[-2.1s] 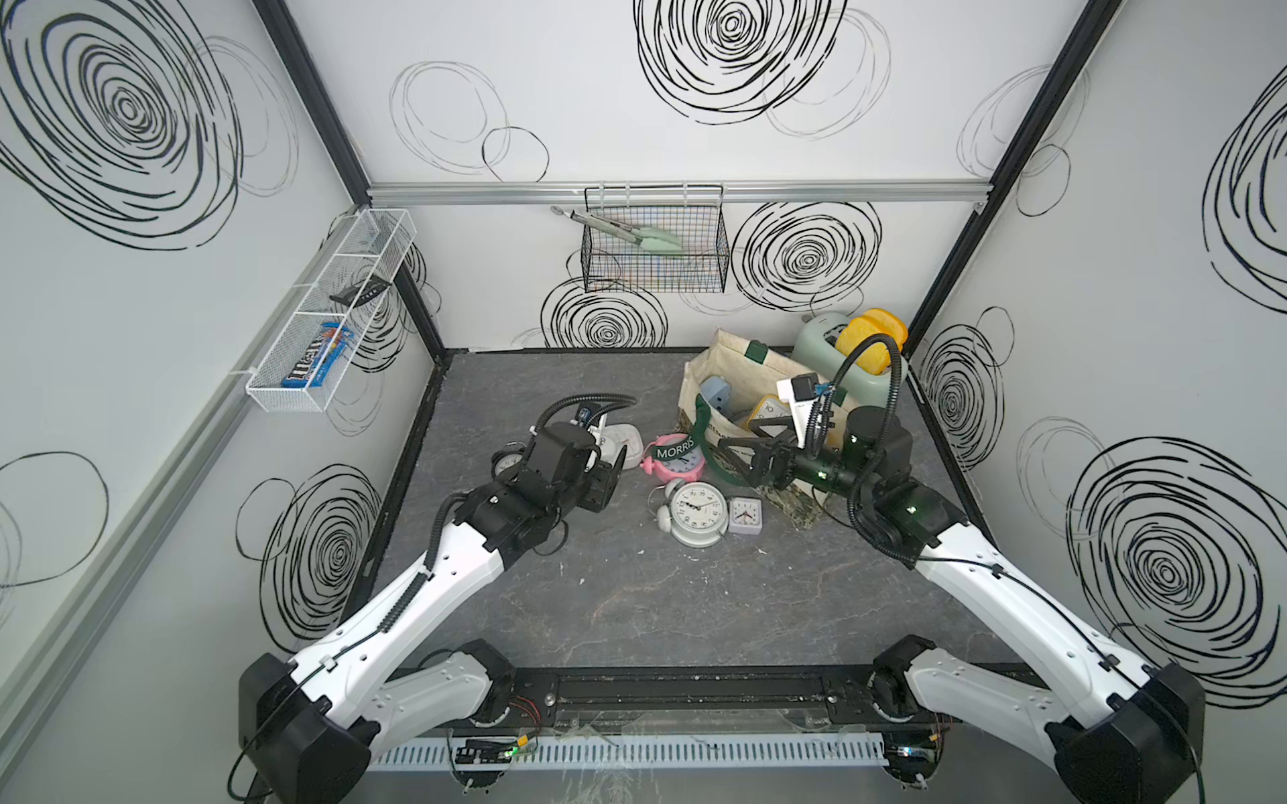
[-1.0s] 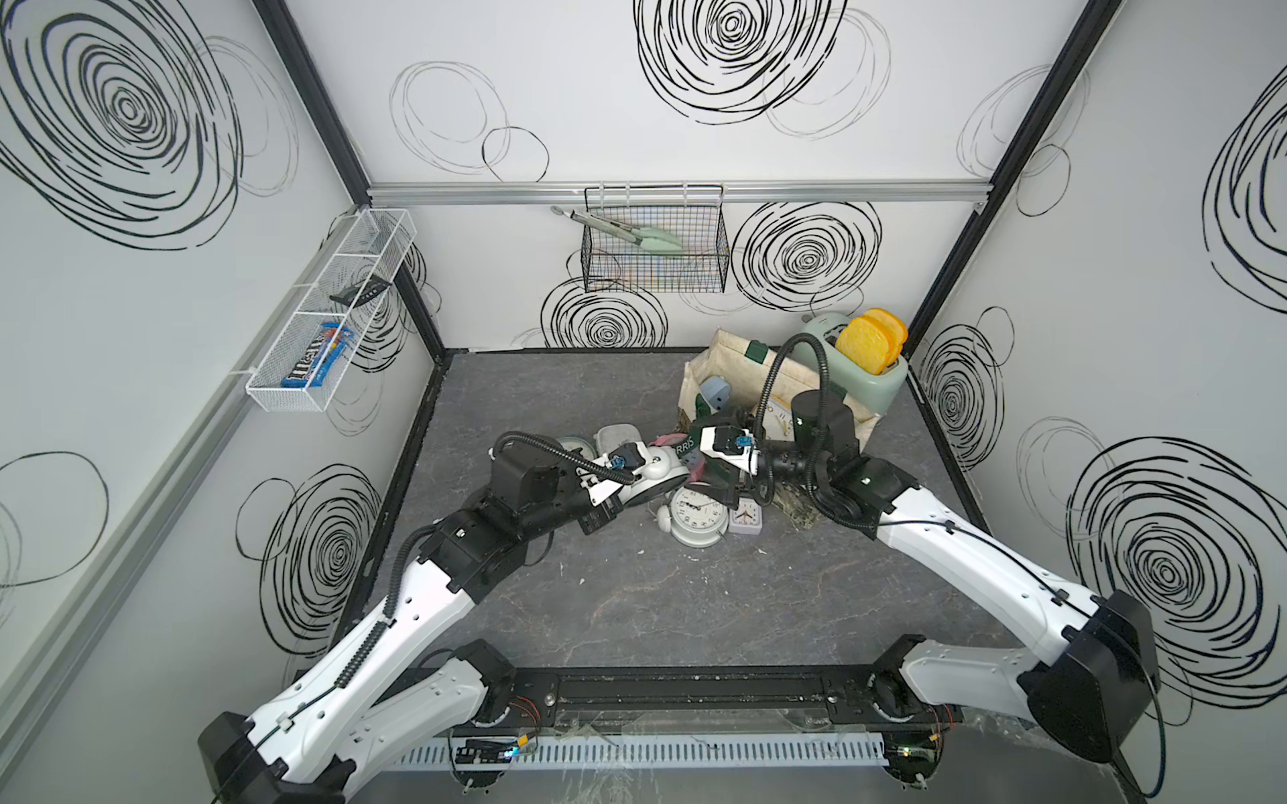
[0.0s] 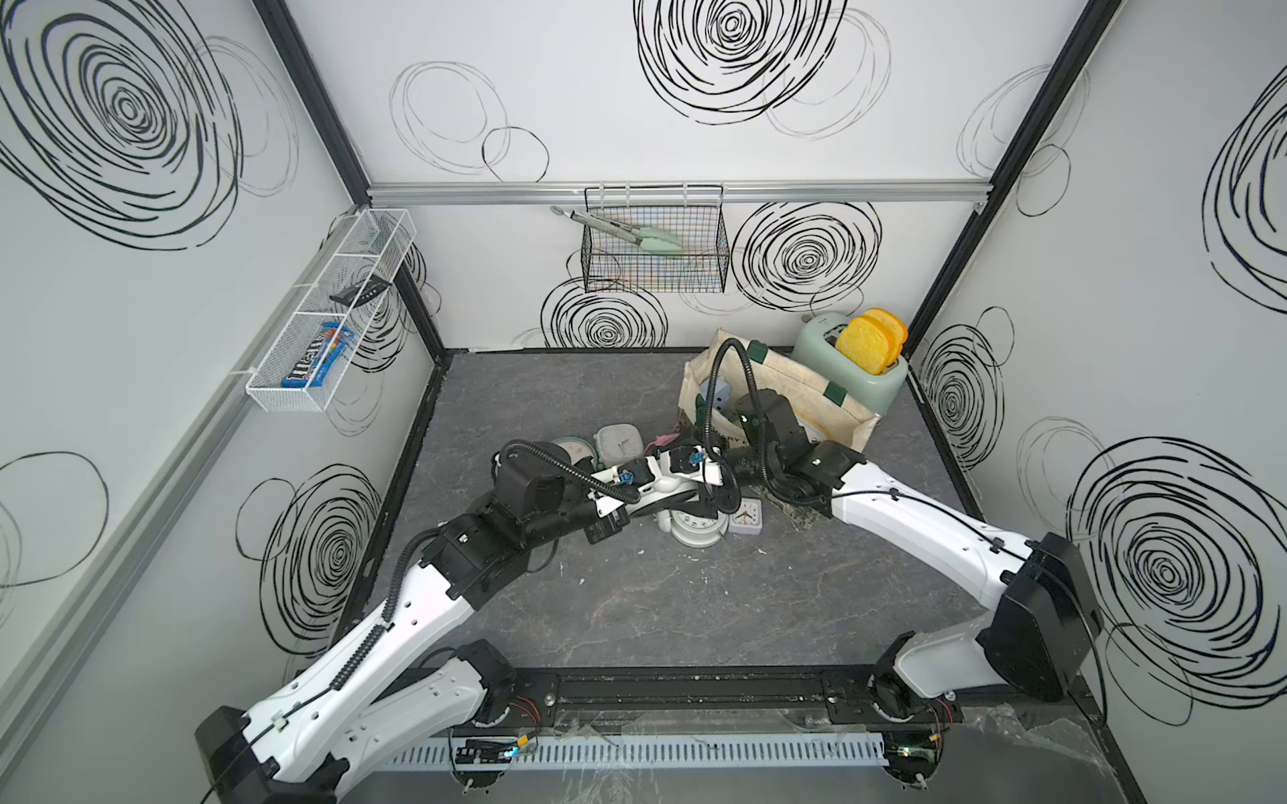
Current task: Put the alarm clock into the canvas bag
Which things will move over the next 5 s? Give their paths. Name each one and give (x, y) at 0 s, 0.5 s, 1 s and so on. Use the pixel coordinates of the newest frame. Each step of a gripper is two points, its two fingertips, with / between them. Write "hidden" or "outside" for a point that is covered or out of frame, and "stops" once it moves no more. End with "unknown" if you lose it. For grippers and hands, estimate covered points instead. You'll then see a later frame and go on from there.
white alarm clock with dark back: (674, 478) (674, 478) (670, 469) (686, 415) (767, 360) (760, 390) (726, 394) stops
robot's left gripper: (646, 479)/(647, 480) (648, 473)/(649, 474) (635, 423)/(669, 478) (562, 418)/(614, 454) (569, 466)/(615, 488) (576, 480)/(620, 504) (573, 479)/(618, 503) (575, 484)/(621, 508) (560, 477)/(607, 487) (534, 464)/(582, 459) (511, 454)/(555, 435)
robot's right gripper: (664, 508)/(661, 453) (666, 504)/(663, 465) (669, 492)/(670, 463) (684, 423)/(699, 393) (769, 367)/(797, 350) (768, 394)/(791, 375) (742, 400)/(764, 380) (738, 377)/(777, 355) (742, 374)/(775, 363) (739, 392)/(768, 388) (745, 386)/(786, 382)

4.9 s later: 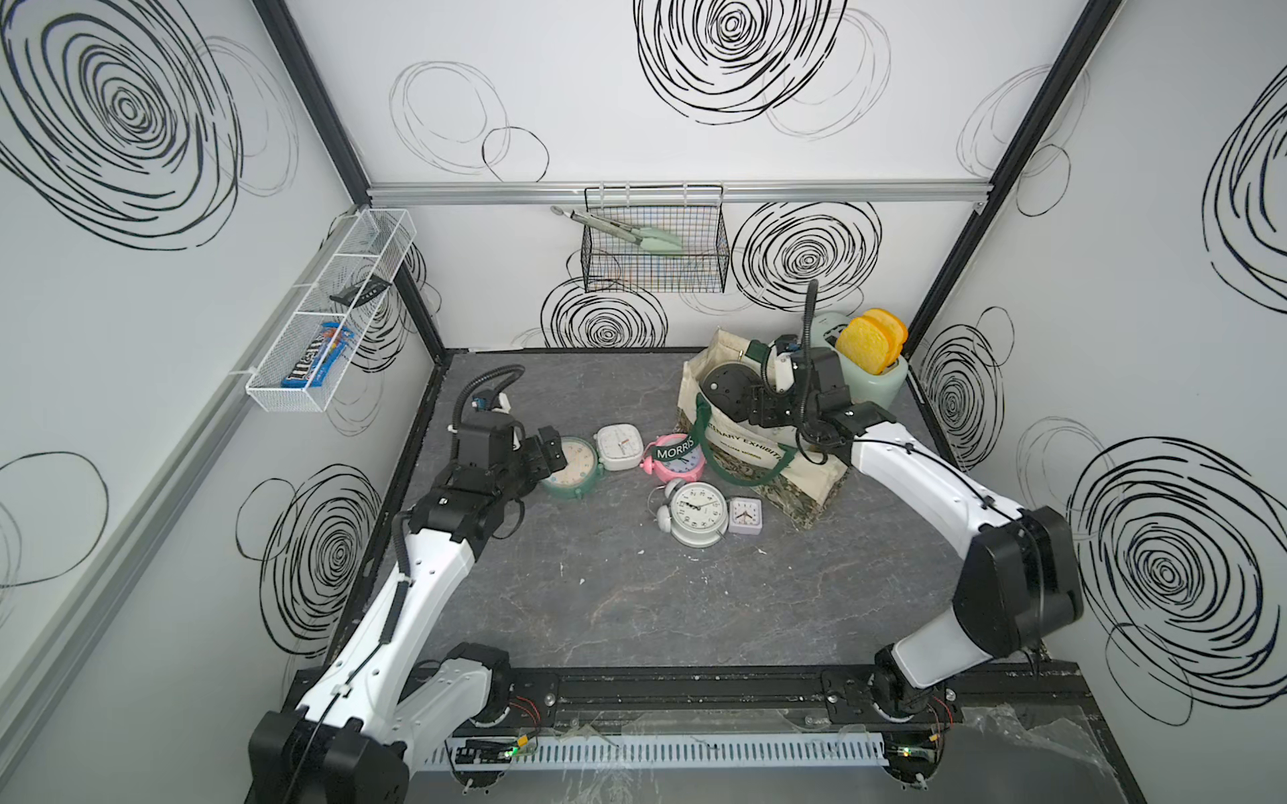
small black alarm clock: hidden (513, 470) (513, 474) (513, 474) (511, 474) (524, 460) (576, 440) (641, 469) (662, 478) stops
robot's left gripper: (514, 449)/(560, 433) (495, 474)/(536, 451) (490, 462)/(532, 445) (492, 468)/(533, 452) (489, 473)/(526, 454) (494, 476)/(529, 456) (555, 428)/(596, 422) (631, 445)/(664, 475) (654, 454)/(682, 493) stops
robot's right gripper: (744, 397)/(777, 395) (752, 372)/(795, 369) (734, 409)/(765, 406) (726, 424)/(754, 418) (724, 427)/(752, 421) (725, 427)/(753, 421) (741, 426)/(773, 421) (747, 405)/(780, 400) (685, 454)/(711, 444) (682, 454)/(693, 449) (687, 457)/(692, 455)

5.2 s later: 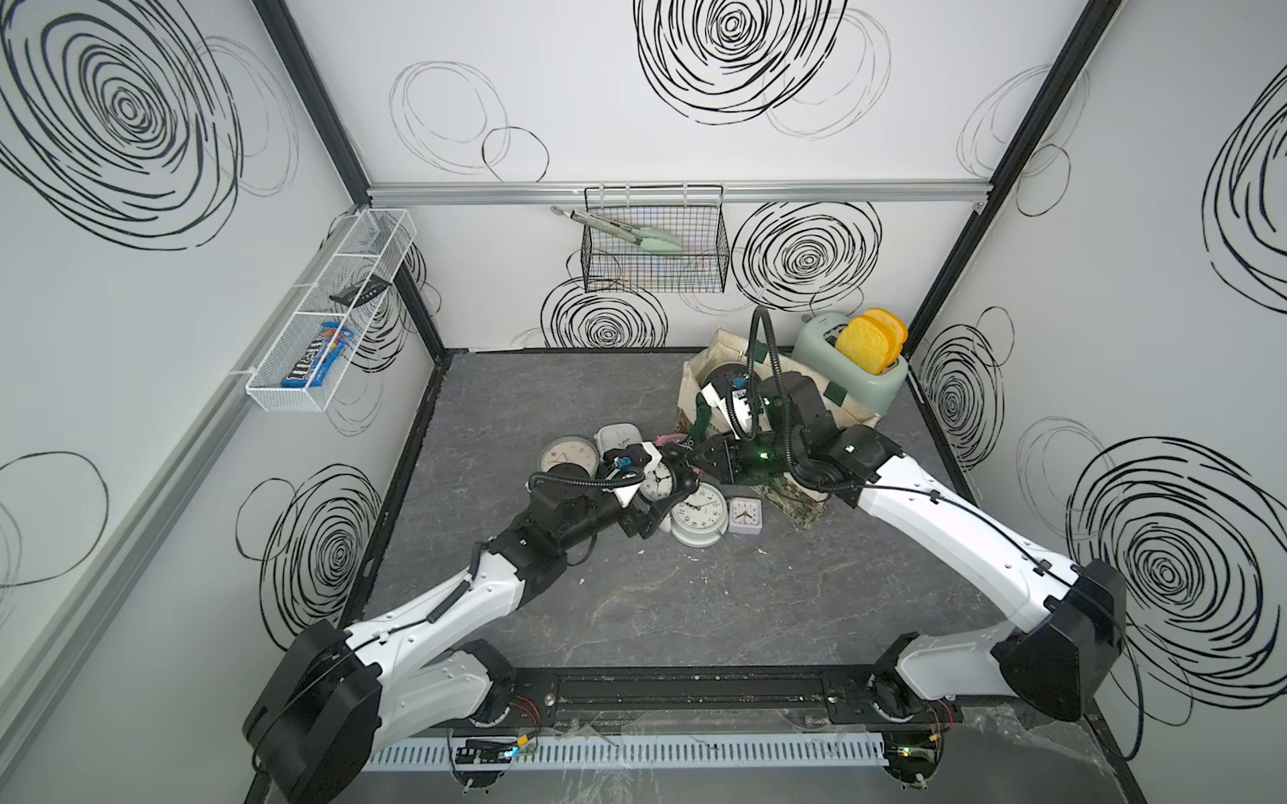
small black alarm clock: (664, 478) (707, 443) (788, 376) (799, 399) (794, 408) (794, 414) (794, 420) hidden hidden hidden hidden
robot's left gripper: (653, 454)/(681, 492) (650, 451)/(683, 491) (619, 422)/(663, 449) (619, 425)/(662, 451) (619, 425)/(663, 451) (609, 430)/(655, 448) (550, 468)/(594, 455) (569, 515)/(611, 497) (548, 510)/(587, 486) (517, 513)/(556, 487) (543, 484)/(586, 470)
robot's right gripper: (687, 459)/(692, 458) (693, 457)/(694, 456) (801, 368)/(803, 368) (810, 391)/(811, 391) (789, 401)/(802, 403) (780, 380)/(817, 381) (740, 413)/(786, 404) (723, 443)/(763, 430) (724, 449)/(763, 433) stops

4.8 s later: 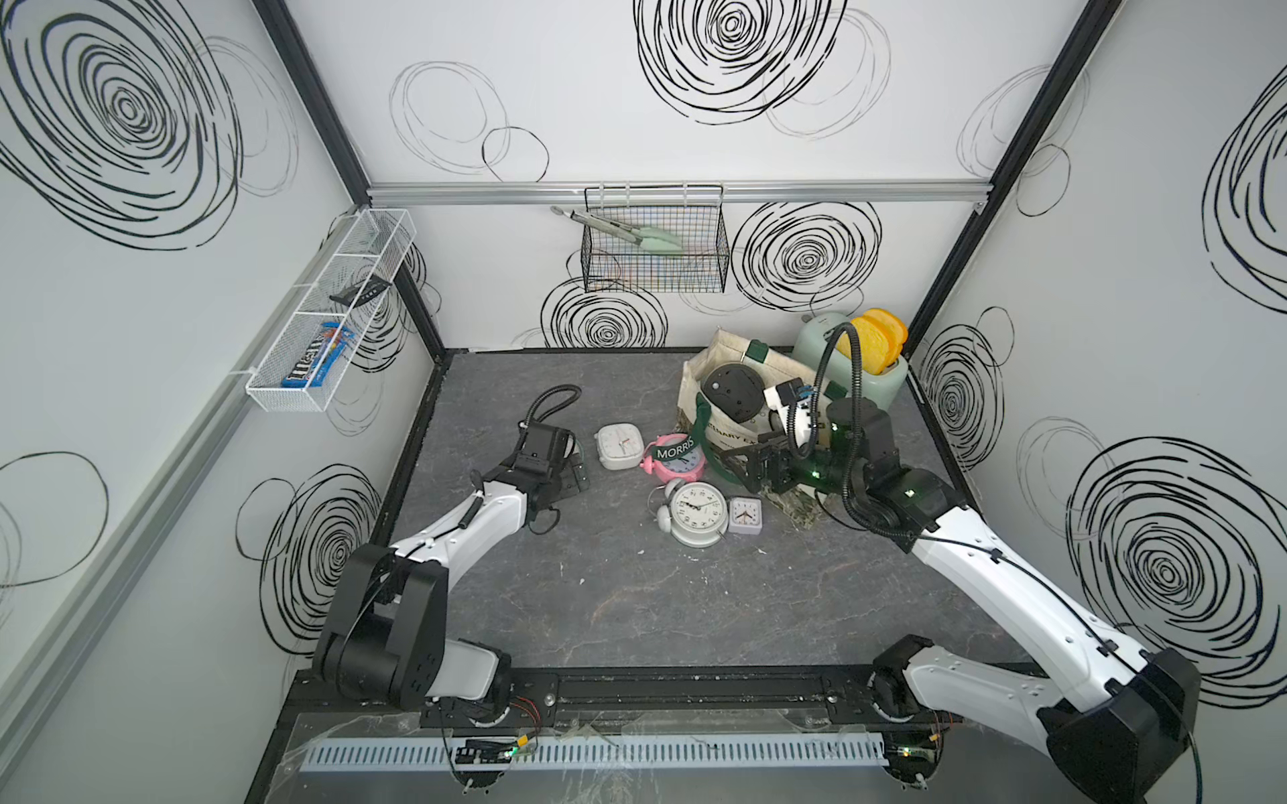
green round clock: (555, 466) (559, 463) (563, 460) (565, 458) (563, 456) (562, 451) (596, 432) (660, 447) (680, 439) (742, 381) (772, 376)
robot's left gripper: (535, 483)/(578, 467) (549, 476)/(592, 464) (550, 482)/(591, 468) (547, 486)/(587, 469) (548, 479)/(584, 464) (549, 484)/(585, 471) (586, 464)/(627, 465) (640, 475)/(678, 490) (645, 475)/(683, 491) (633, 463)/(677, 480) (629, 466)/(669, 476)
robot's right gripper: (721, 457)/(757, 440) (721, 461)/(756, 443) (722, 464)/(756, 446) (722, 465)/(757, 447) (722, 467)/(756, 449) (723, 466)/(757, 448) (737, 435)/(769, 426) (673, 447)/(702, 434) (672, 450)/(691, 443) (723, 398)/(738, 395) (780, 375)/(799, 371)

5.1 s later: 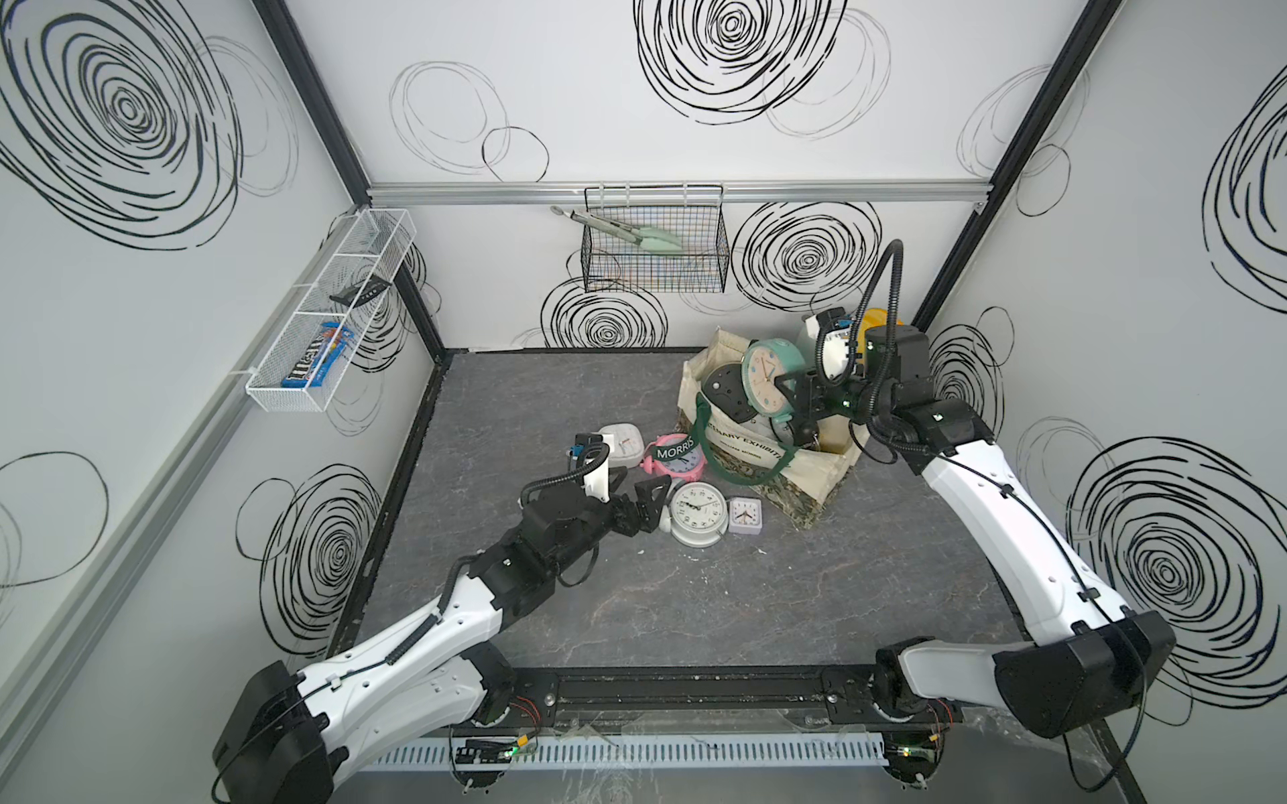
white alarm clock with dark back: (732, 390) (732, 390) (732, 390) (732, 390) (732, 390) (735, 390) (734, 391) (728, 387) (722, 384) (583, 440) (575, 452)
small black alarm clock: (794, 422) (794, 422) (794, 422) (794, 422) (794, 422) (795, 424) (795, 435) (782, 451) (768, 468) (625, 521) (603, 524)
green round clock: (776, 378) (754, 404) (751, 412) (747, 419) (746, 423) (746, 427) (740, 437) (725, 440) (710, 442) (567, 496) (554, 498)
canvas bag with green handles: (770, 424) (770, 424) (770, 424) (770, 424) (771, 424) (774, 424) (771, 423) (759, 418) (746, 414) (595, 472) (585, 484)
light blue clock: hidden hidden hidden hidden hidden hidden hidden hidden (700, 364) (565, 422) (557, 438)
yellow-rimmed white clock: hidden hidden hidden hidden hidden hidden (774, 424) (765, 429) (756, 434) (609, 490) (594, 498)
robot's left gripper: (628, 468)/(668, 477) (613, 471)/(650, 477) (632, 451)/(673, 457) (667, 427)/(710, 426) (680, 410)/(715, 397) (688, 406)/(702, 400) (707, 396)/(708, 396) (726, 370)/(728, 370) (673, 371)/(675, 370) (512, 406)/(514, 405) (507, 417)/(509, 416)
robot's right gripper: (776, 380)/(795, 375) (752, 409)/(770, 400) (745, 420)/(771, 405) (798, 356)/(843, 352) (804, 374)/(847, 373) (794, 376)/(822, 374) (803, 373)/(804, 373) (840, 351)/(842, 352) (795, 366)/(796, 365) (658, 440)/(659, 439) (615, 454)/(617, 454)

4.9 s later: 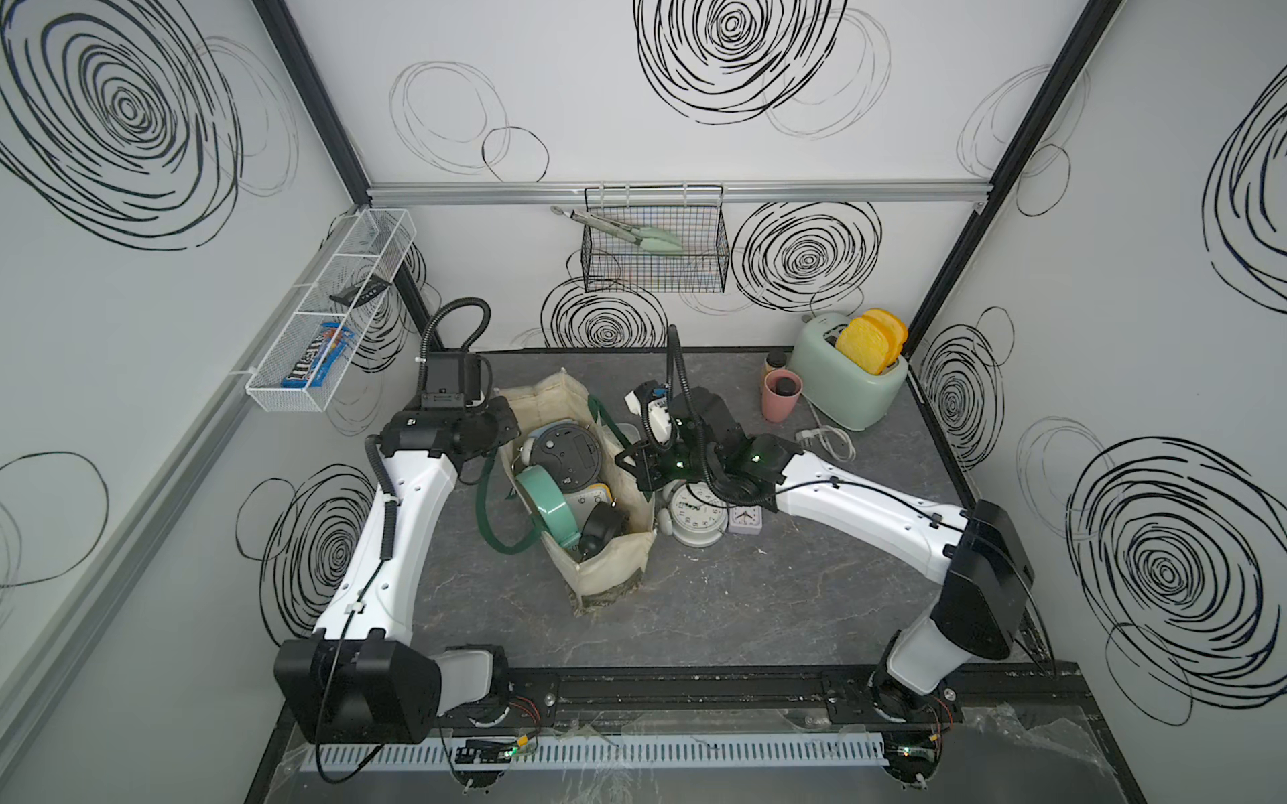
white alarm clock with dark back: (565, 456) (602, 439) (615, 442) (617, 446) (617, 446) (618, 446) (621, 444) (621, 444) (589, 446) stops
small black alarm clock: (599, 531) (614, 505) (627, 497) (633, 496) (633, 496) (634, 496) (637, 495) (637, 494) (602, 498) stops
green round clock: (547, 505) (574, 479) (579, 474) (577, 474) (577, 474) (582, 473) (596, 469) (595, 465) (567, 466) stops
canvas bag with green handles: (577, 486) (606, 478) (616, 478) (617, 478) (617, 478) (618, 478) (619, 478) (619, 478) (587, 482) stops
light blue clock: (545, 444) (591, 422) (611, 417) (615, 418) (615, 418) (615, 418) (615, 418) (615, 418) (583, 420) stops
yellow-rimmed white clock: (587, 503) (613, 487) (624, 482) (627, 482) (627, 482) (628, 482) (631, 482) (631, 482) hidden hidden hidden
robot's left gripper: (500, 422)/(502, 421) (554, 394)/(556, 393) (561, 395)/(574, 391) (520, 424)/(558, 413) (516, 447)/(552, 437) (517, 460)/(552, 451) (554, 461)/(592, 456) (537, 446)/(565, 438) (526, 438)/(526, 438) (517, 439)/(517, 439) (525, 431)/(525, 431)
robot's right gripper: (618, 458)/(619, 458) (636, 444)/(637, 444) (662, 449)/(663, 449) (664, 449)/(666, 449) (665, 449)/(666, 448) (665, 449)/(666, 449) (665, 450)/(666, 449) (663, 450)/(664, 450) (630, 452)/(631, 451) stops

